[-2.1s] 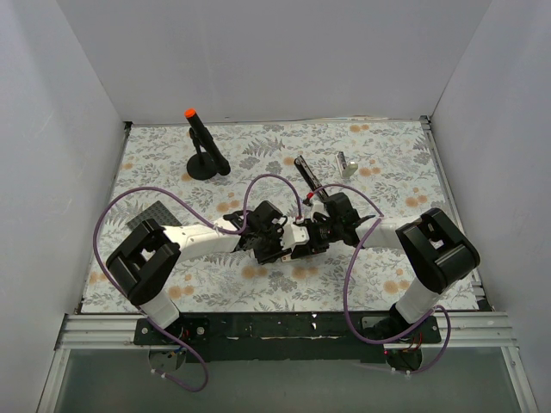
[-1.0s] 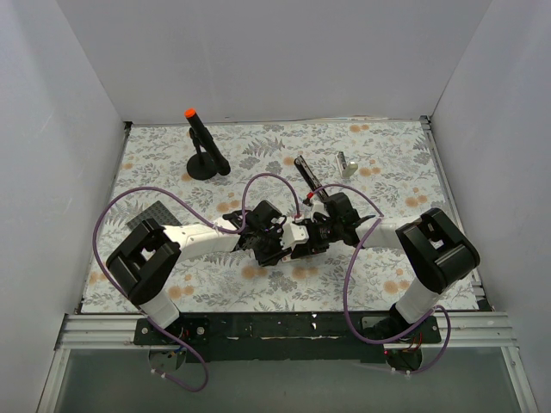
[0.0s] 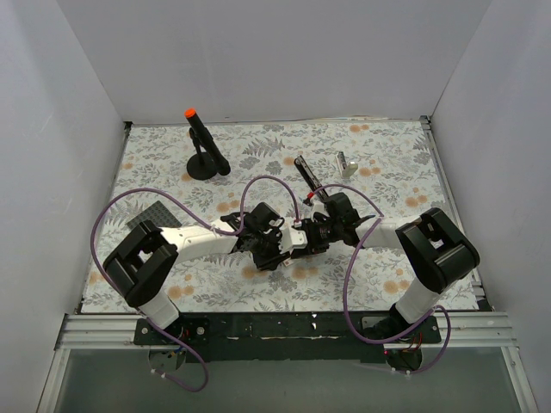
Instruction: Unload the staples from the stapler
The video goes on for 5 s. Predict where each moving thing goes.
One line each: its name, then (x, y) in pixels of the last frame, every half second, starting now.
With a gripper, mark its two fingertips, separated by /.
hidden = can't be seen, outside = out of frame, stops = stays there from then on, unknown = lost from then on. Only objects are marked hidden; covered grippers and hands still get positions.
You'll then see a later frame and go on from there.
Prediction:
small white staple box: (292, 259) (291, 259) (291, 258) (291, 258) (292, 259) (293, 260) (295, 261) (303, 262) stops
robot's right gripper: (291, 256)/(296, 255) (291, 256)/(296, 255) (291, 256)/(296, 255) (291, 256)/(296, 255) (292, 256)/(297, 256) (293, 256)/(297, 256) (293, 257)/(298, 257) (301, 259)/(309, 259) (305, 258)/(320, 259) (311, 256)/(312, 256) (306, 261)/(307, 261)

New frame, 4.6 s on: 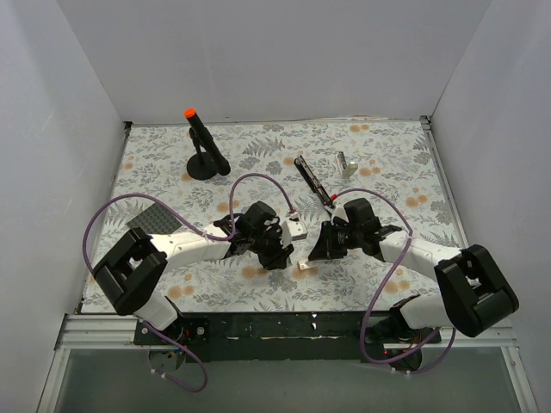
robot's left gripper: (283, 259)/(286, 267) (284, 266)/(287, 273) (287, 265)/(289, 273) (287, 264)/(290, 272) (290, 264)/(292, 272) (291, 264)/(293, 272) (291, 264)/(294, 271) (291, 264)/(294, 271) (290, 253)/(298, 280) (278, 245)/(288, 274) (272, 233)/(289, 252)

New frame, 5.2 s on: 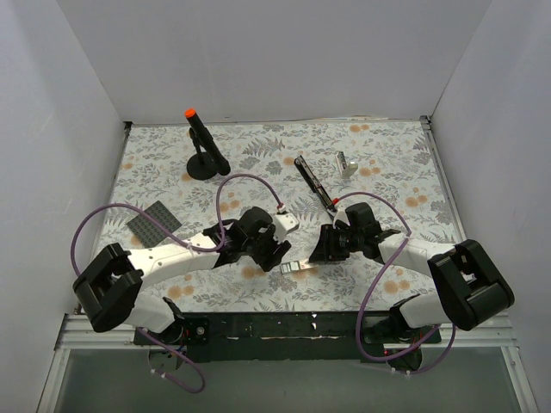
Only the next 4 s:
robot's left gripper: (271, 248)/(280, 261) (279, 258)/(287, 277) (284, 260)/(292, 278) (287, 260)/(292, 274) (290, 262)/(294, 273) stops

